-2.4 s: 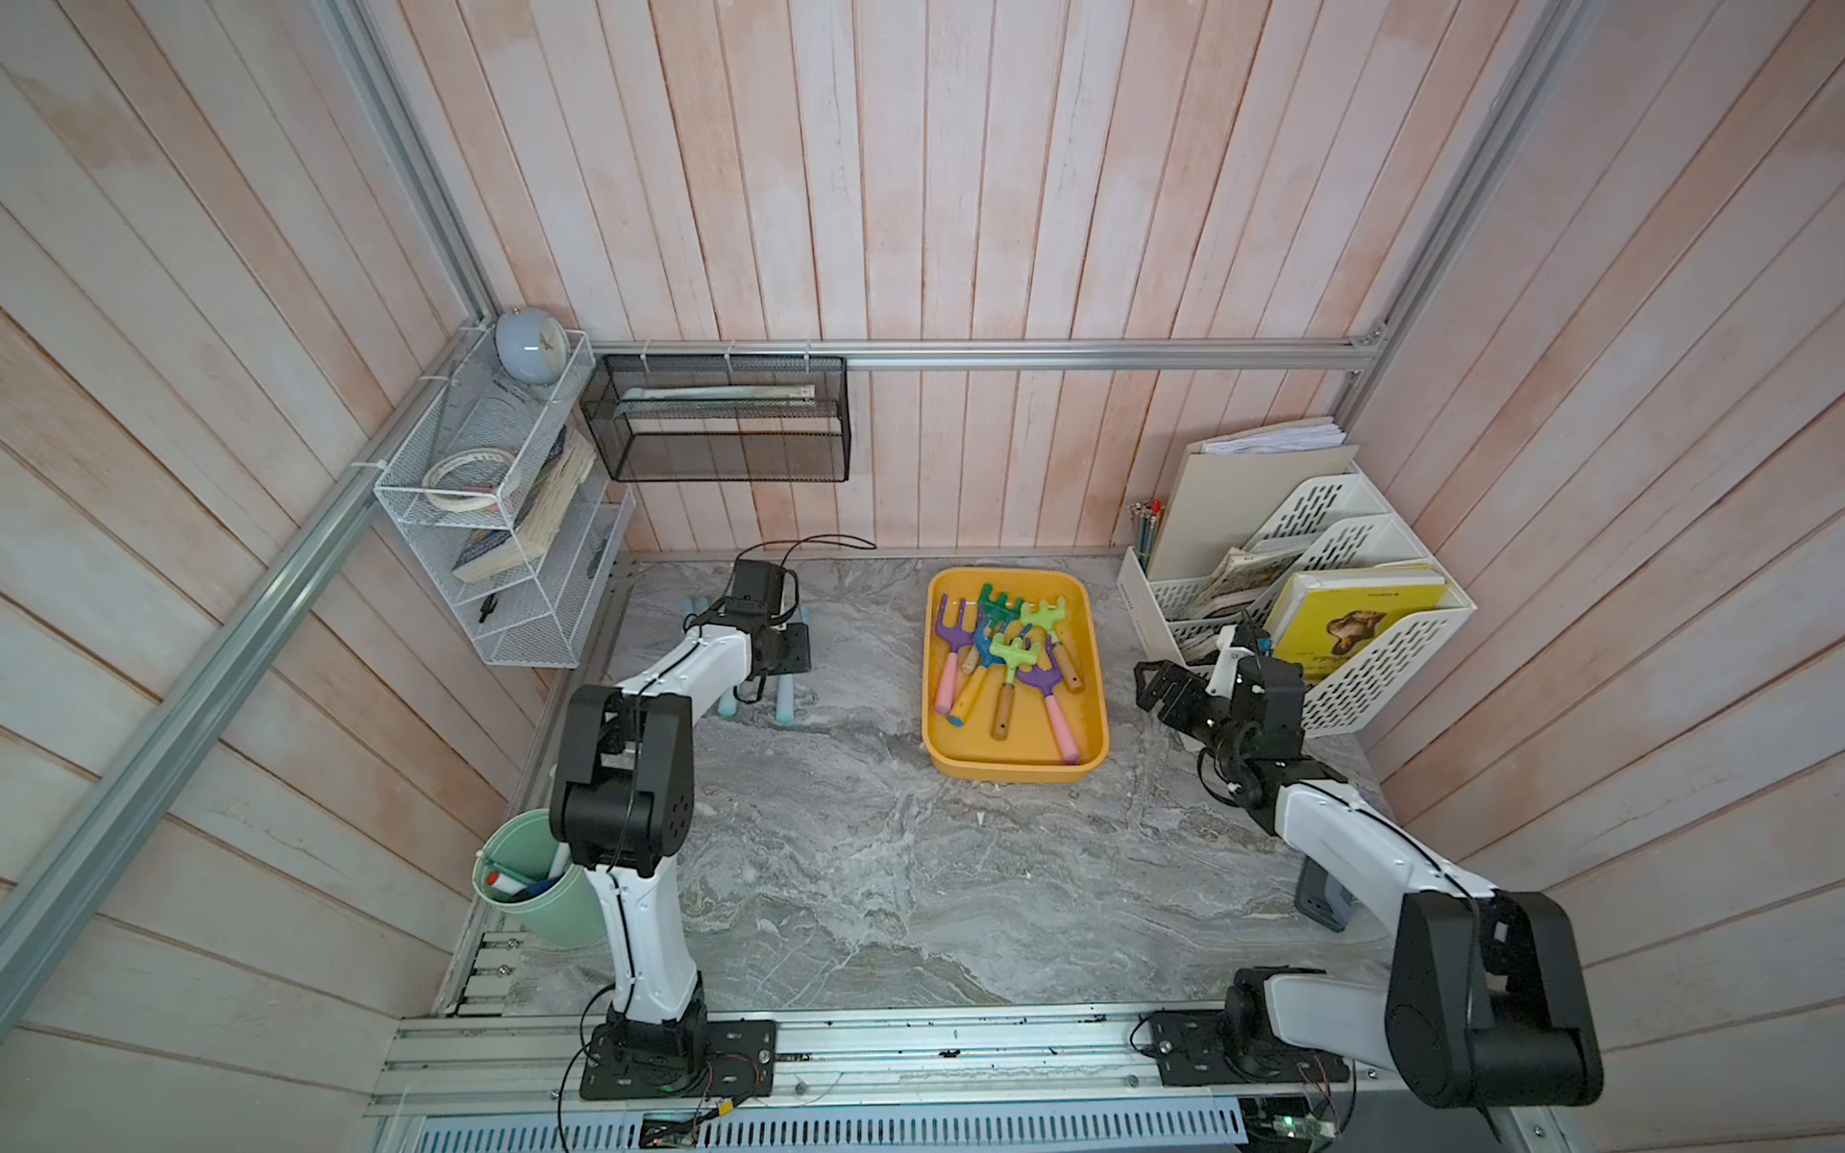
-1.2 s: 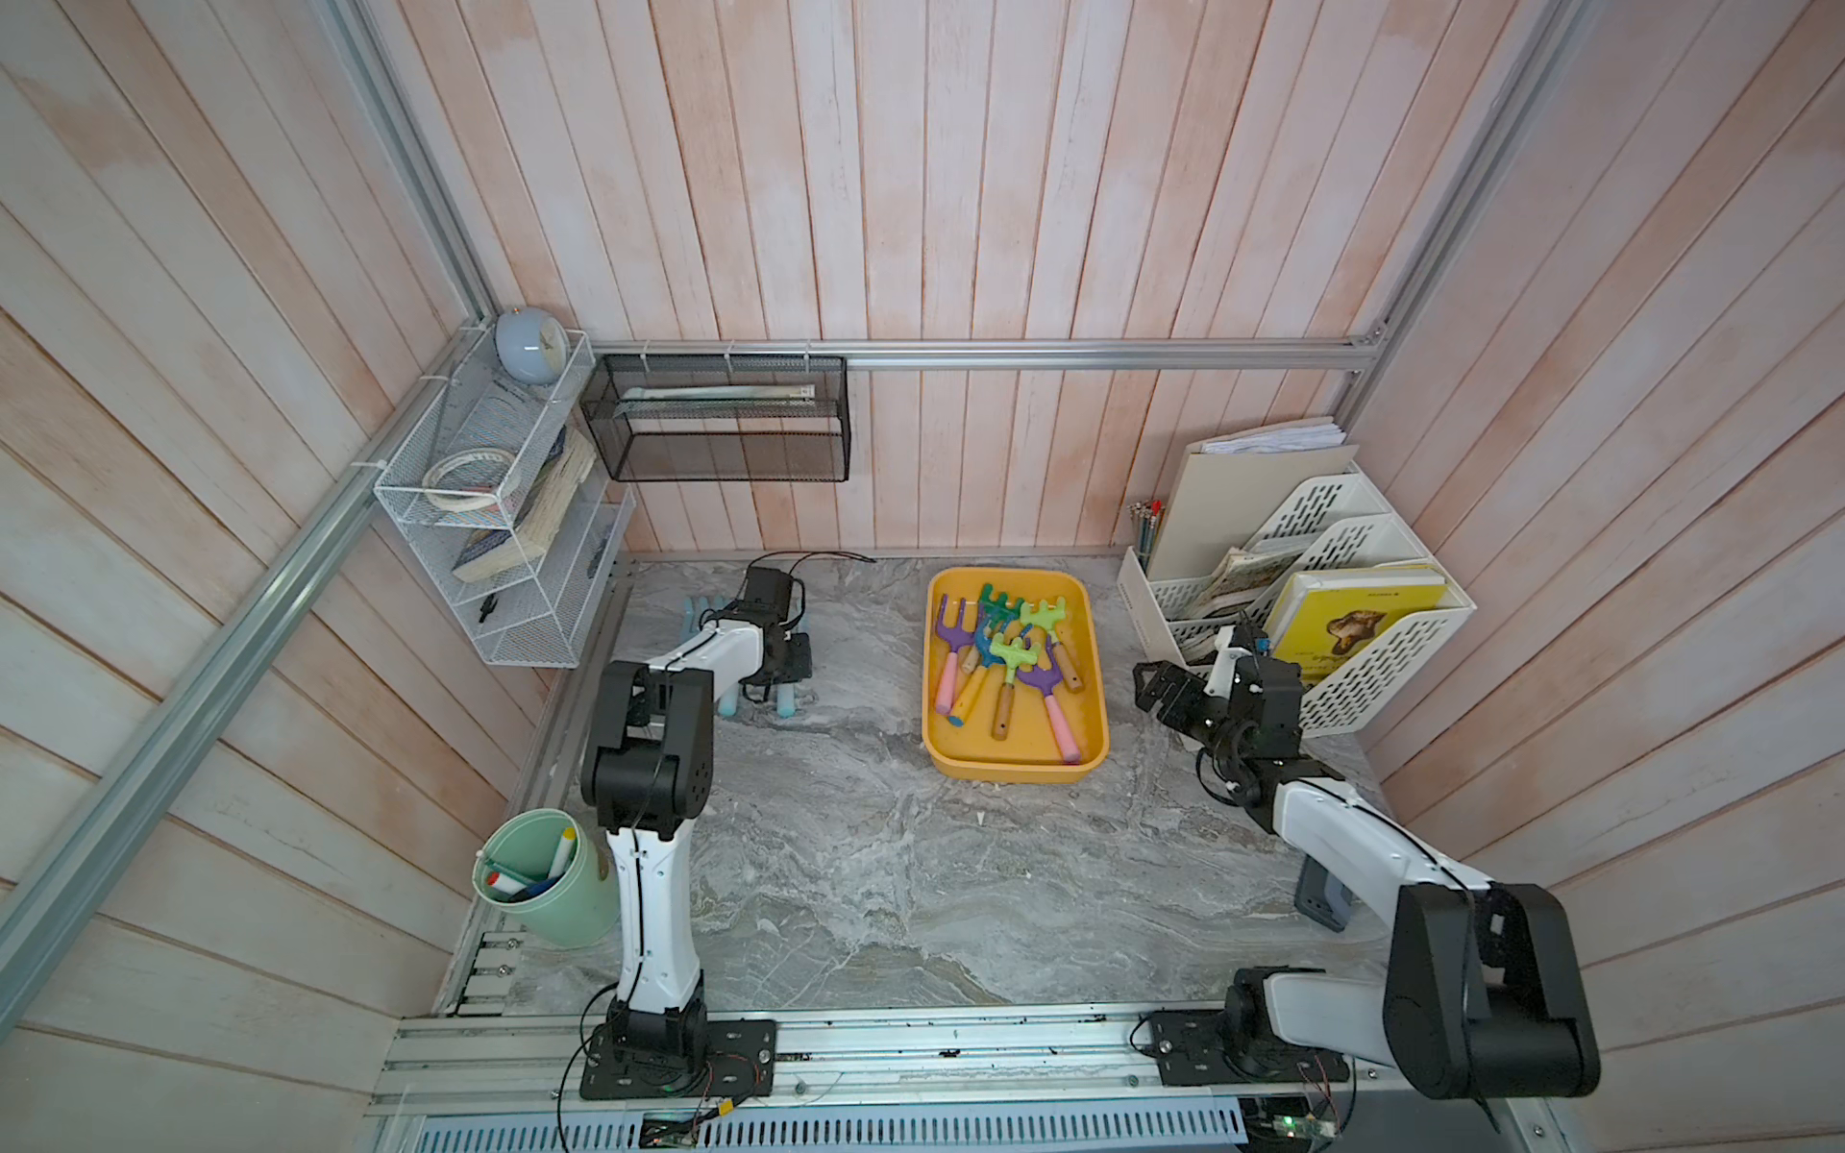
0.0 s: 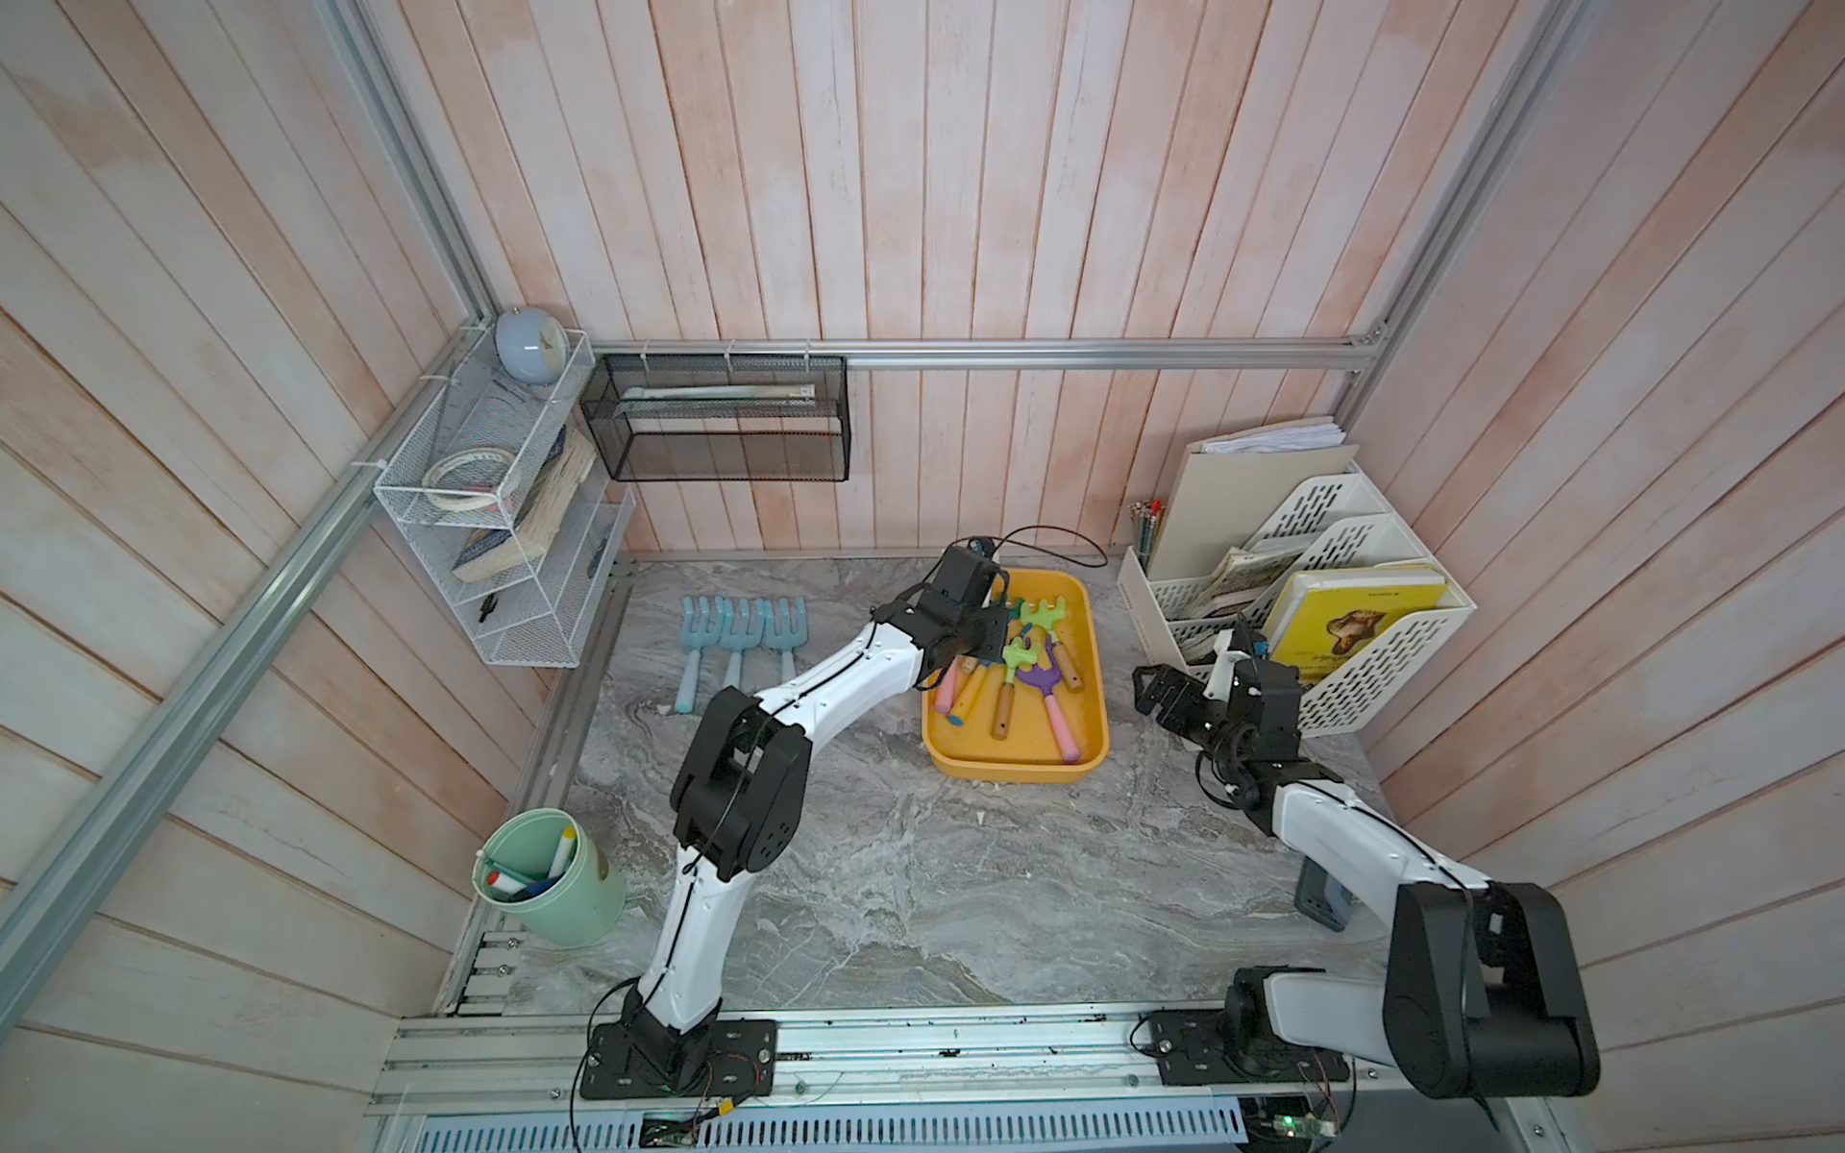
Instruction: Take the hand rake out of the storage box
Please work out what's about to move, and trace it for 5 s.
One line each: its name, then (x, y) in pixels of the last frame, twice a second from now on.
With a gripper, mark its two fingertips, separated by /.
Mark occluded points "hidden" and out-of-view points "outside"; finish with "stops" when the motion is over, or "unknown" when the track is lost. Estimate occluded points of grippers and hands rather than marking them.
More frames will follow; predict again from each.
light green rake with wooden handle: (1009, 686) (1009, 686) (1008, 685) (971, 670) (842, 622) (843, 635) stops
robot's left gripper: (976, 622)/(1003, 628) (1000, 679)/(1026, 686) (1002, 690)/(1021, 696) (993, 671)/(1007, 676) (829, 641)/(843, 640) (842, 668)/(855, 666) (836, 654)/(849, 651) (823, 649)/(851, 644) (802, 664)/(831, 659) (792, 676)/(821, 670) (843, 636)/(872, 633)

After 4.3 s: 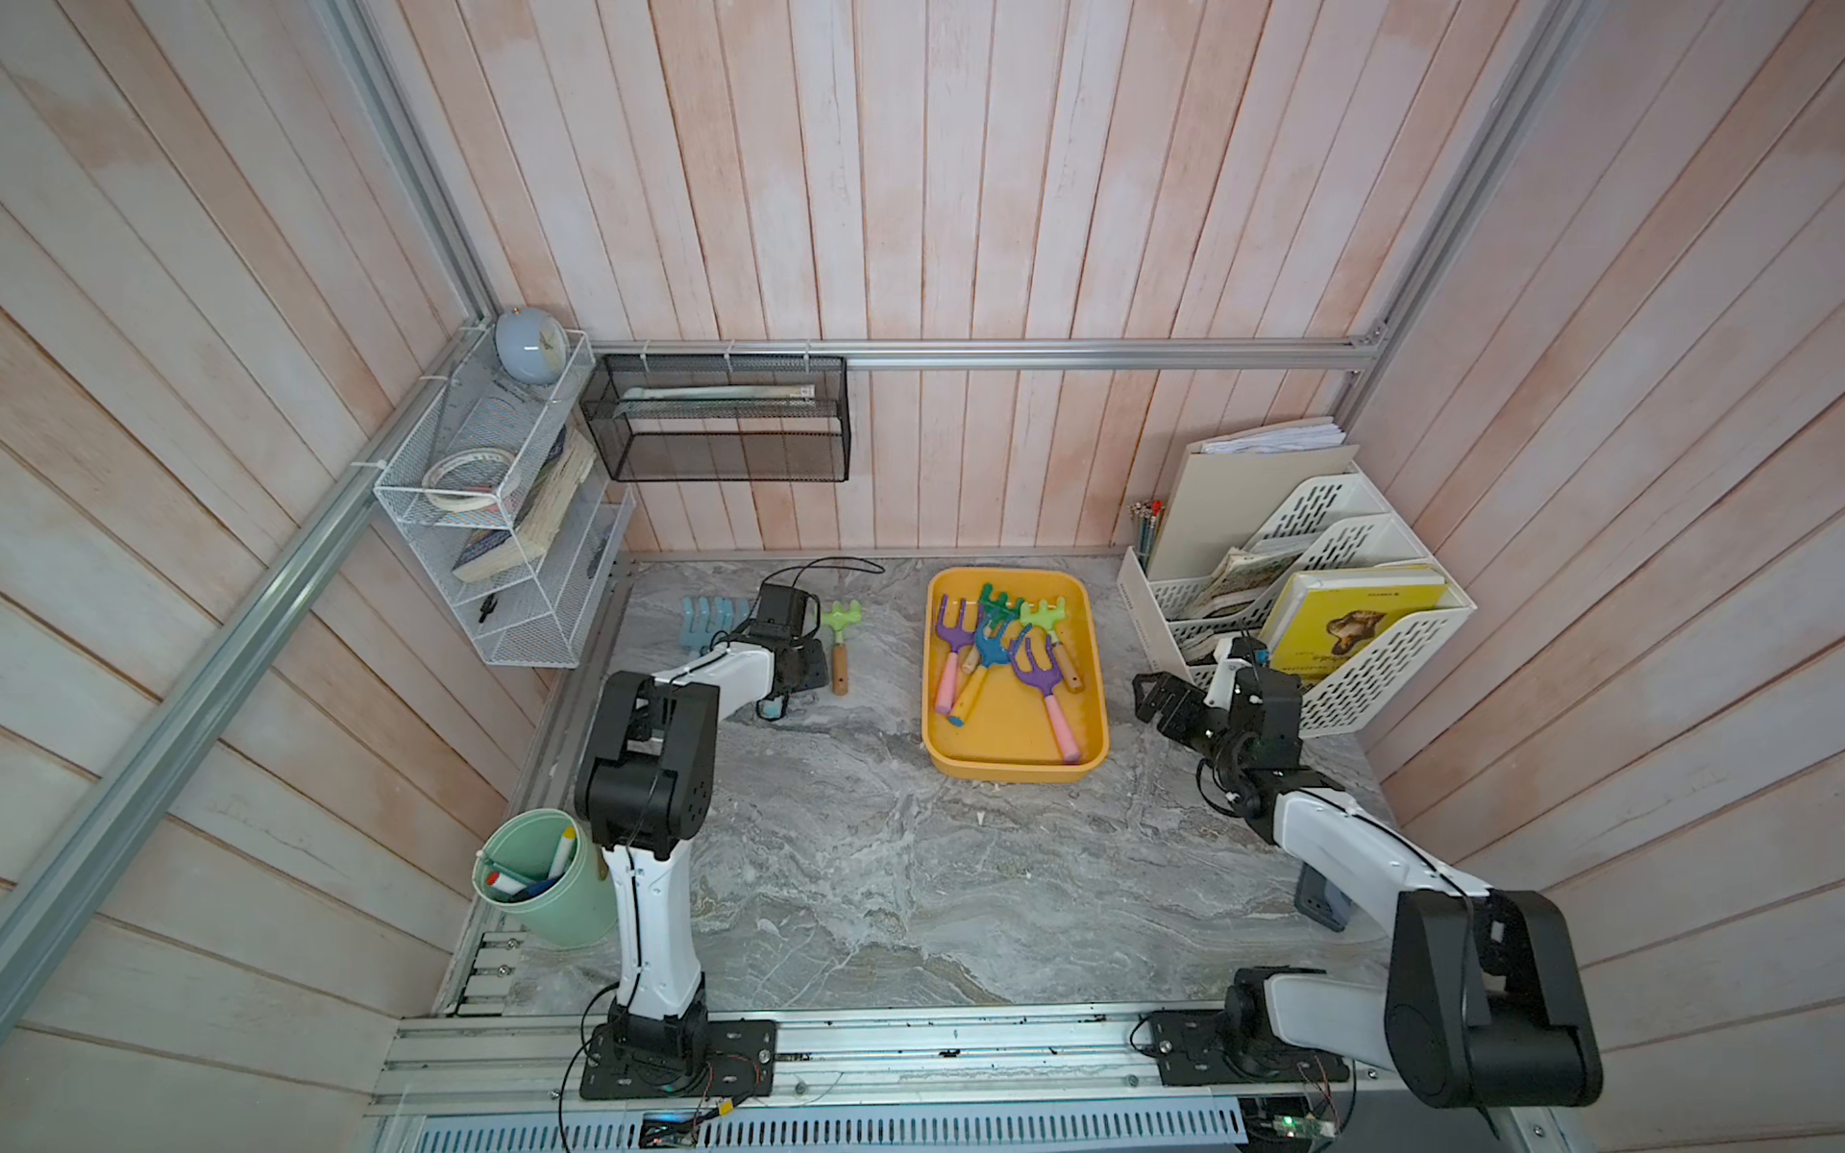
robot's left gripper: (790, 674)/(819, 668) (840, 641)/(869, 637) (837, 646)/(866, 642) (833, 648)/(862, 645) (833, 654)/(857, 652) (835, 655)/(848, 654) (829, 664)/(841, 663) (816, 665)/(846, 663) (941, 605)/(974, 608) (971, 671)/(996, 678) (969, 675)/(993, 683)

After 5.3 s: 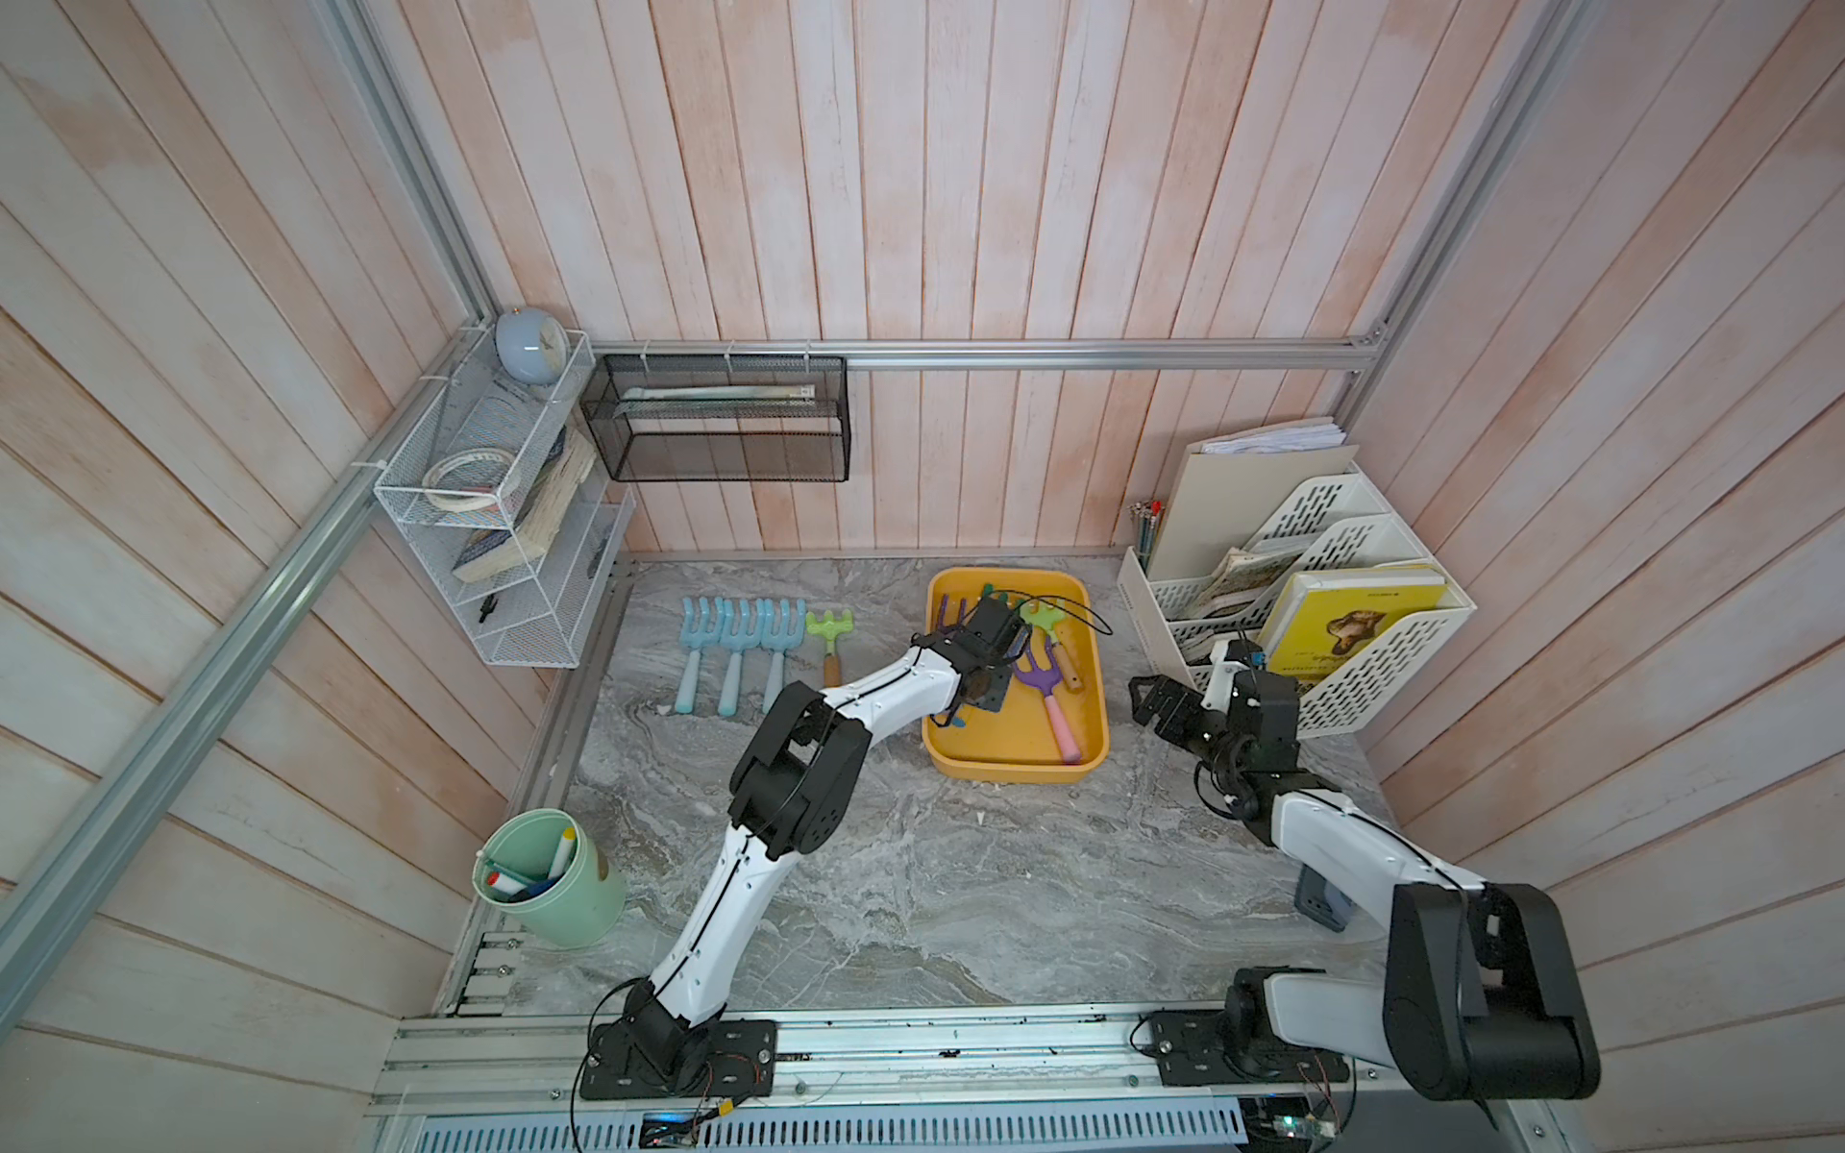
blue fork with yellow handle: (983, 675) (981, 661) (935, 631) (875, 634) stops
robot's left gripper: (970, 679)/(987, 685) (973, 669)/(986, 674) (946, 658)/(960, 661) (866, 646)/(879, 645) (876, 656)/(888, 655) (873, 662)/(891, 660) (863, 643)/(896, 641) (871, 658)/(899, 659) (878, 658)/(890, 658) (868, 656)/(890, 655) (869, 635)/(896, 634)

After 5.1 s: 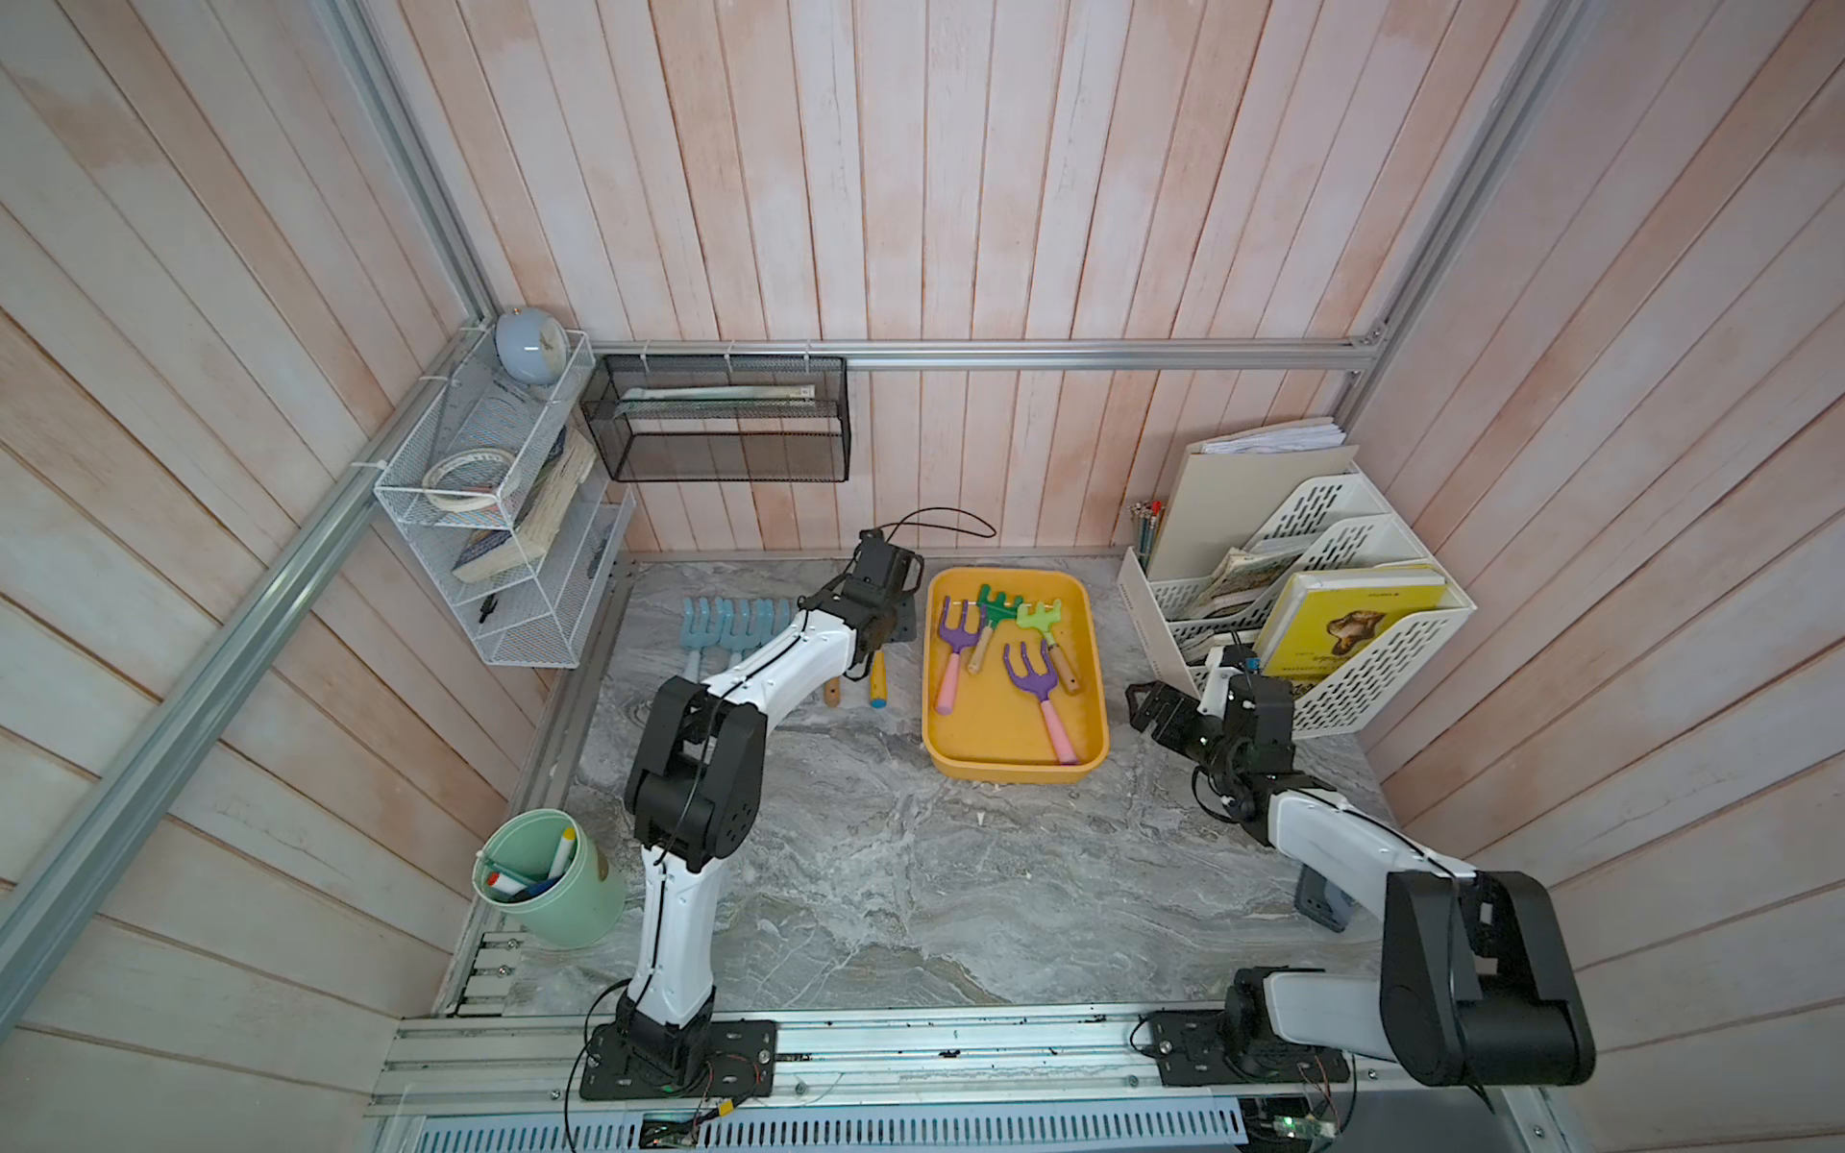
dark green rake with wooden handle: (989, 628) (989, 628) (989, 628) (989, 628) (989, 628) (990, 628) (992, 621) (937, 677) (849, 824) (835, 854) (826, 869)
robot's left gripper: (873, 614)/(901, 613) (961, 611)/(990, 616) (975, 630)/(998, 635) (975, 631)/(992, 635) (981, 635)/(991, 638) (984, 649)/(994, 652) (979, 631)/(990, 634) (939, 637)/(951, 640) (834, 842)/(847, 842) (821, 863)/(833, 861) (803, 882)/(847, 872)
robot's right gripper: (1130, 689)/(1181, 715) (1130, 689)/(1181, 715) (1130, 689)/(1181, 715) (1130, 689)/(1181, 715) (1130, 688)/(1181, 714) (1131, 687)/(1181, 713) (1130, 688)/(1180, 714) (1130, 688)/(1180, 714) (1120, 690)/(1171, 714) (1030, 678)/(1083, 689) (974, 668)/(1022, 677)

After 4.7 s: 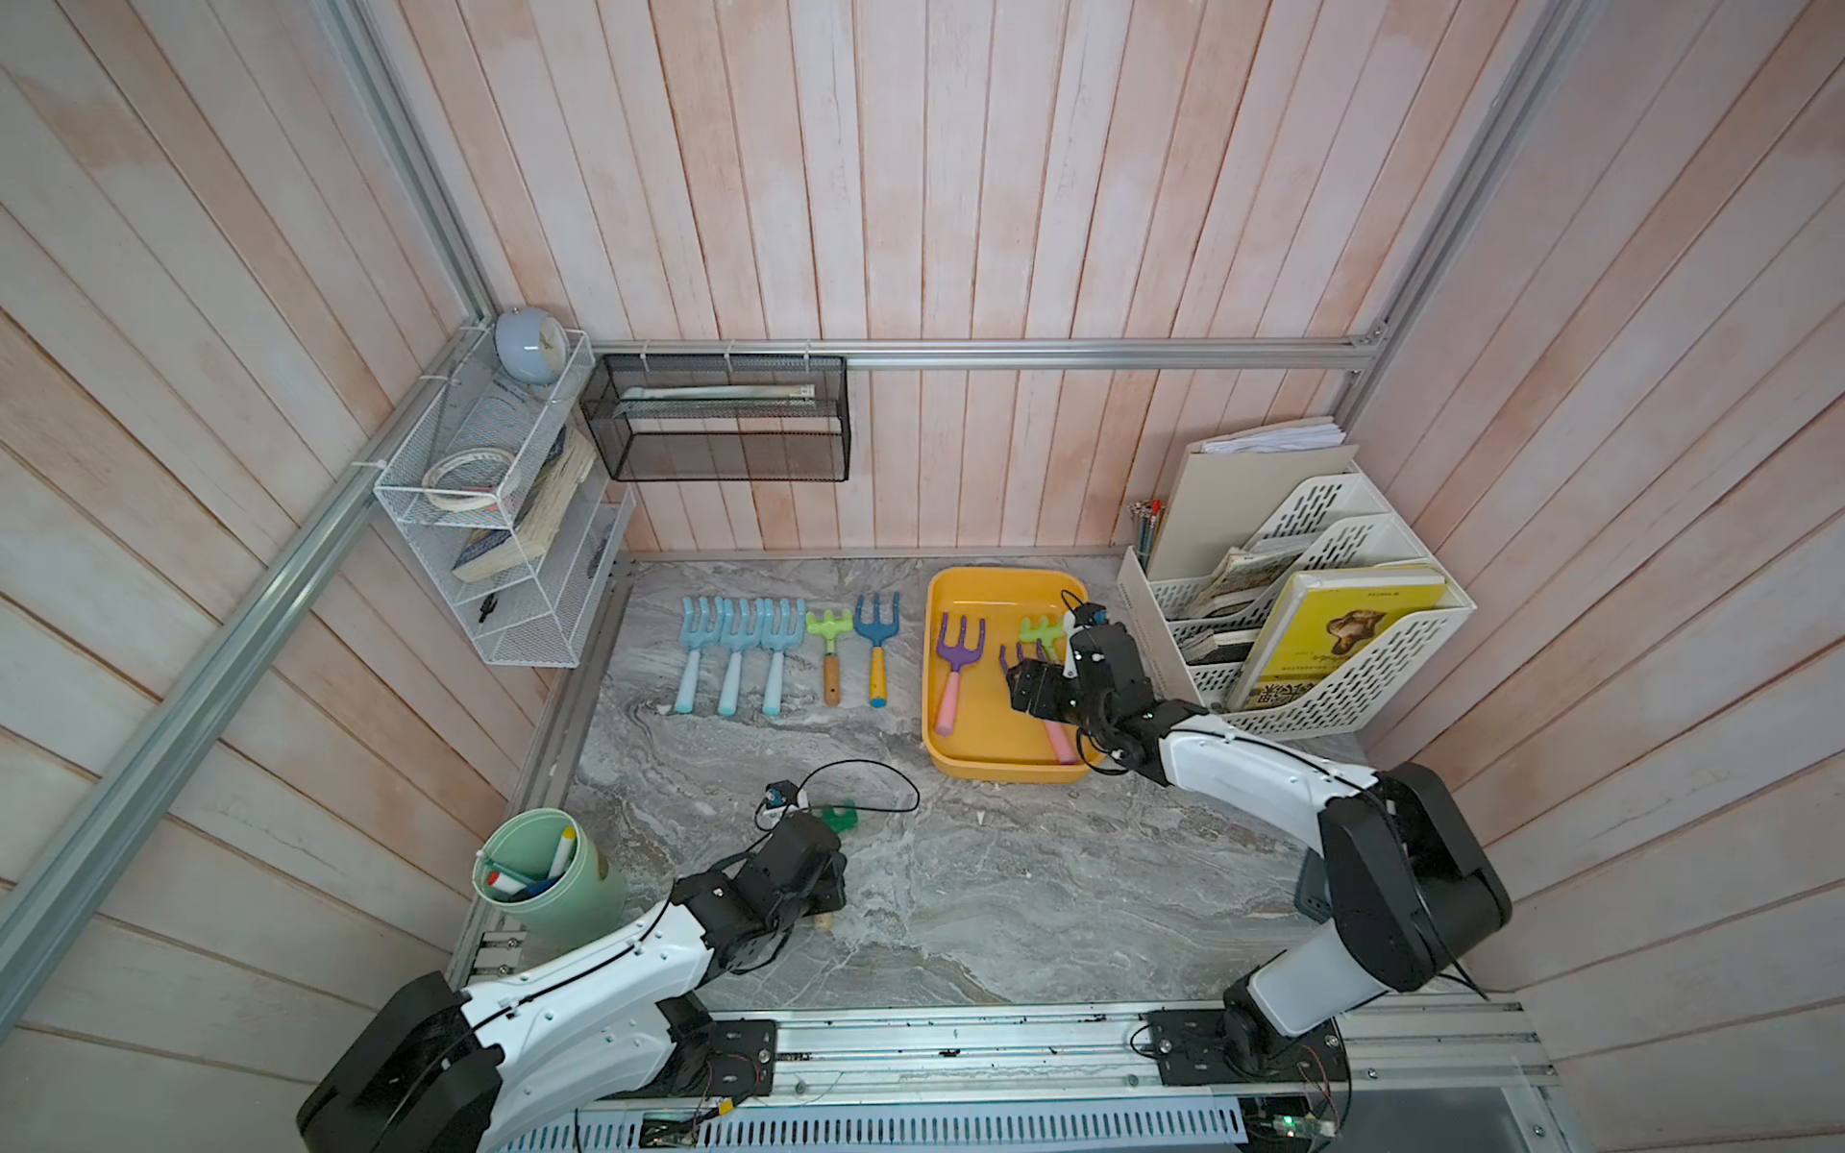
purple fork with pink handle: (954, 672) (954, 672) (954, 672) (956, 675) (957, 677) (960, 675) (920, 885) (917, 882) stops
robot's left gripper: (818, 869)/(836, 866) (792, 878)/(859, 865) (814, 873)/(878, 863) (815, 864)/(879, 853) (787, 780)/(851, 766) (757, 780)/(823, 765) (743, 797)/(811, 779) stops
robot's right gripper: (1008, 674)/(1059, 684) (960, 667)/(1006, 675) (944, 676)/(988, 681) (940, 679)/(979, 683) (947, 681)/(958, 683) (953, 670)/(966, 671) (917, 891)/(931, 890) (913, 889)/(927, 889) (899, 889)/(913, 889) (881, 885)/(923, 882) (984, 683)/(1033, 687)

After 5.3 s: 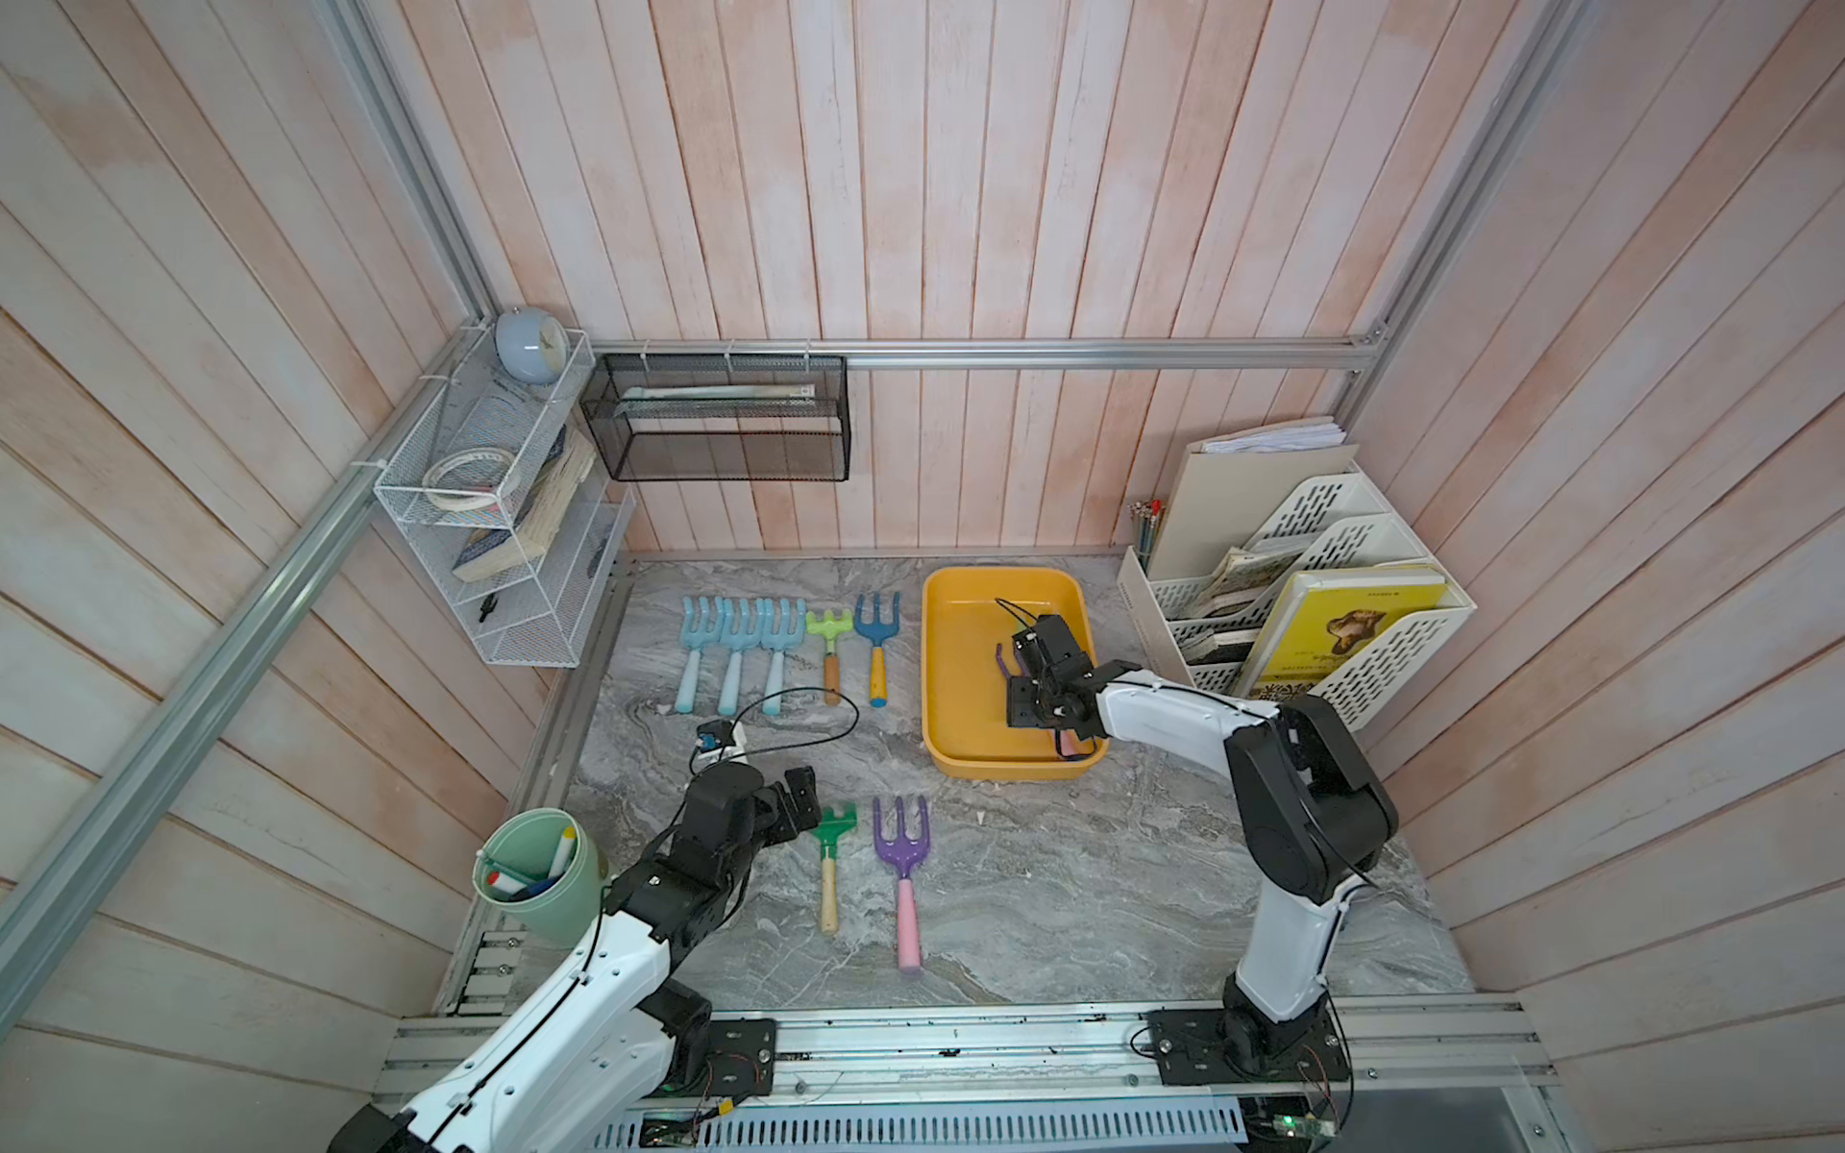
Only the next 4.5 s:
purple rake with pink handle: (1041, 700) (1037, 699) (1032, 698) (1028, 700) (1018, 699) (995, 797) (982, 896) stops
robot's right gripper: (1014, 703)/(1056, 704) (1025, 698)/(1052, 699) (1019, 696)/(1040, 696) (1021, 698)/(1032, 698) (1017, 659)/(1029, 659) (973, 817)/(986, 815) (976, 890)/(989, 890) (971, 885)/(983, 885) (961, 875)/(990, 876) (955, 706)/(1009, 706)

